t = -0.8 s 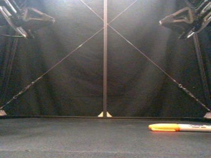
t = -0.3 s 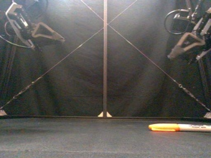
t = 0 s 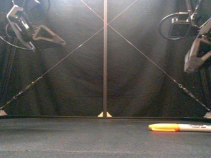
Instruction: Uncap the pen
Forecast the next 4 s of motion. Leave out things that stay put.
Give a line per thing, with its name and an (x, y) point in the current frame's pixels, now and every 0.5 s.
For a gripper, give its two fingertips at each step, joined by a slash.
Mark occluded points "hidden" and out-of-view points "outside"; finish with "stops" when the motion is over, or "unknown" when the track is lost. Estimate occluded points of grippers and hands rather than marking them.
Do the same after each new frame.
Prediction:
marker pen with orange cap: (188, 128) (188, 128) (188, 128) (182, 121) (154, 95) (118, 61) (112, 58) (110, 58) (109, 59)
robot's left gripper: (57, 41)/(57, 41) (57, 41)/(57, 41) (57, 41)/(57, 41) (57, 42)/(57, 41) (63, 35)/(61, 29) (73, 40)/(70, 27) (84, 51)/(85, 39) (92, 59)/(94, 47) (92, 57)/(94, 50)
robot's right gripper: (180, 67)/(180, 67) (197, 94)/(185, 104) (199, 113)/(186, 119) (195, 118)/(188, 120) (146, 81)/(143, 84) (120, 55)/(119, 58) (118, 54)/(117, 57) (115, 54)/(114, 57) (115, 55)/(114, 58)

